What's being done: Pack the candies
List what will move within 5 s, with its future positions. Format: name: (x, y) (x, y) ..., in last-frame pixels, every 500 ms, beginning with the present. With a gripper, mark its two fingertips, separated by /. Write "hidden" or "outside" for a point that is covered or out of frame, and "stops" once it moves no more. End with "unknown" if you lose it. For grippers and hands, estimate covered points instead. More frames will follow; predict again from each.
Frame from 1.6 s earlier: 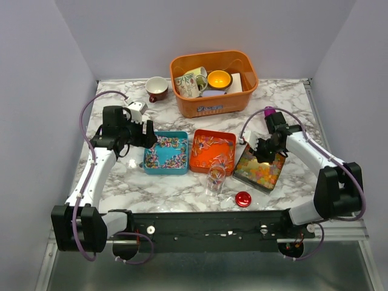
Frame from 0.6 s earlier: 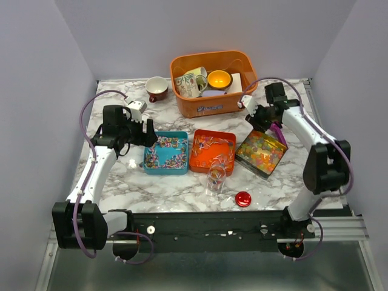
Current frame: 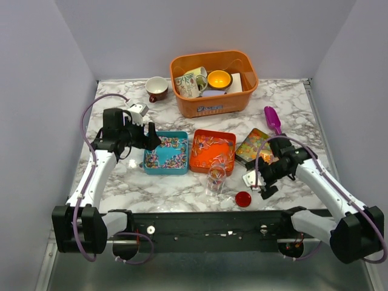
red jar lid: (243, 199) (243, 199) (243, 199) (237, 192) (227, 182) (218, 171) stops
robot's left gripper: (146, 136)/(161, 141) (145, 136)/(159, 141) (143, 137)/(158, 141) (145, 137)/(160, 142) (162, 145)/(174, 157) (161, 149)/(172, 164) (161, 149)/(172, 164) (163, 150)/(173, 166) (188, 174)/(189, 194) (201, 175)/(206, 193) (209, 179)/(213, 196)
robot's right gripper: (257, 191)/(247, 171) (252, 208)/(237, 192) (248, 205)/(236, 191) (246, 194)/(238, 180) (230, 166)/(223, 151) (224, 175)/(215, 161) (223, 177)/(215, 164) (222, 178)/(214, 165) (235, 173)/(227, 153) (241, 156)/(247, 136) (239, 165)/(243, 146)

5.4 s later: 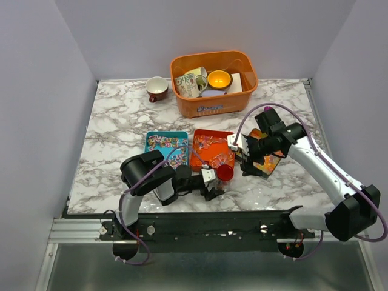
robot's right gripper: (242, 174)/(240, 153) (239, 179)/(231, 159) (230, 184)/(220, 165) (247, 189)/(239, 169) (230, 179)/(220, 161) (239, 186)/(229, 168) (240, 181)/(233, 162) (229, 181)/(218, 164) (241, 187)/(230, 169) (239, 185)/(231, 165) (230, 183)/(219, 167)

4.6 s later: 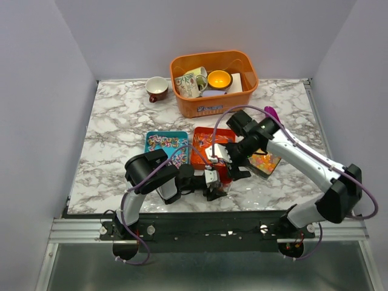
robot's right gripper: (233, 180)/(225, 161) (231, 184)/(220, 168) (243, 189)/(233, 171) (242, 180)/(236, 161) (228, 181)/(217, 164) (232, 183)/(222, 166) (242, 181)/(236, 162) (228, 176)/(218, 160) (233, 183)/(222, 166) (242, 184)/(232, 167) (237, 165)/(229, 147)

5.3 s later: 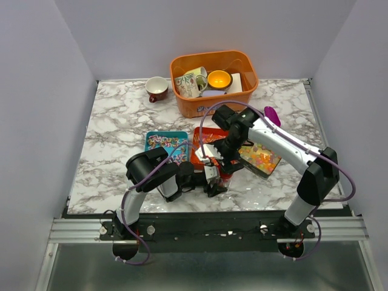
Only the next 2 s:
robot's left gripper: (223, 173)/(227, 188) (224, 173)/(227, 188) (224, 173)/(228, 188) (216, 178)/(219, 196) (200, 146)/(208, 168)
robot's right gripper: (228, 174)/(217, 158) (233, 181)/(221, 165) (239, 181)/(229, 164) (244, 173)/(236, 156) (266, 125)/(284, 114)

